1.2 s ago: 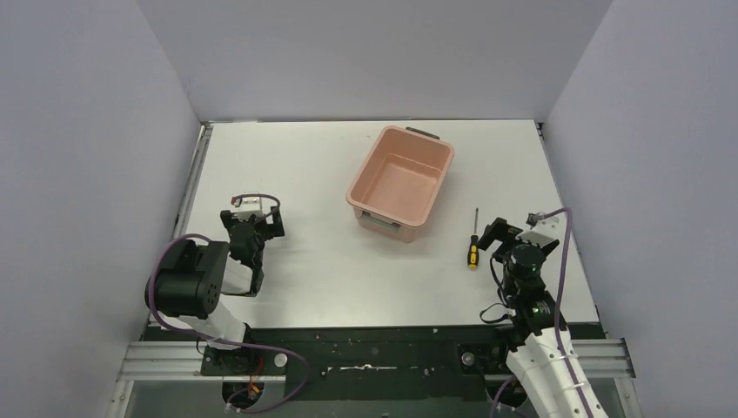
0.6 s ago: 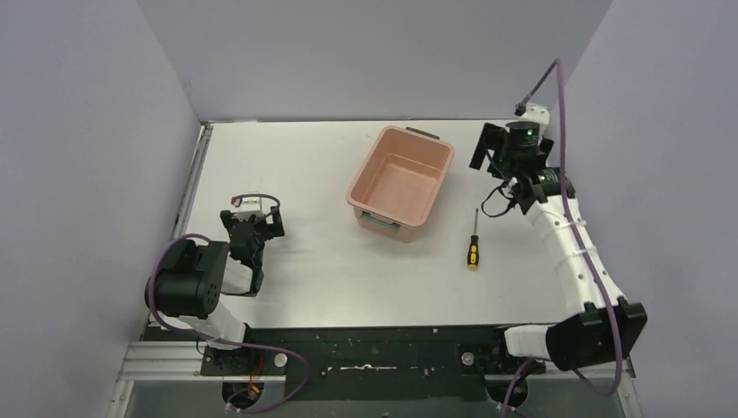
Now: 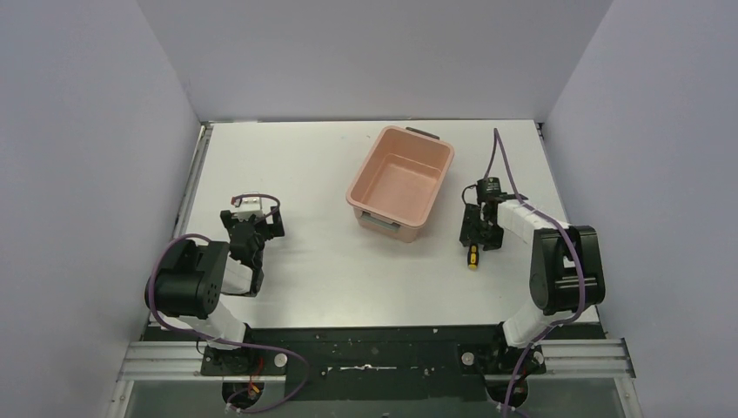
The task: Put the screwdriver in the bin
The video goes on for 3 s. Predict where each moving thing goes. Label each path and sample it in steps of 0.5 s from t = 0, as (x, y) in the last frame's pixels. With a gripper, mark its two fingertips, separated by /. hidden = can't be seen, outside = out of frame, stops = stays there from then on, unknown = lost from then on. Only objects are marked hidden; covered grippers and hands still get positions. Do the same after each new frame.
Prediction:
black and yellow screwdriver: (474, 240) (451, 221) (425, 200) (398, 178) (405, 199) stops
right gripper: (464, 242)/(495, 247) (446, 224)/(457, 225) (420, 202)/(430, 203) (394, 181)/(403, 182) (390, 201)/(418, 204) (395, 181)/(442, 184) (467, 203)/(526, 204)

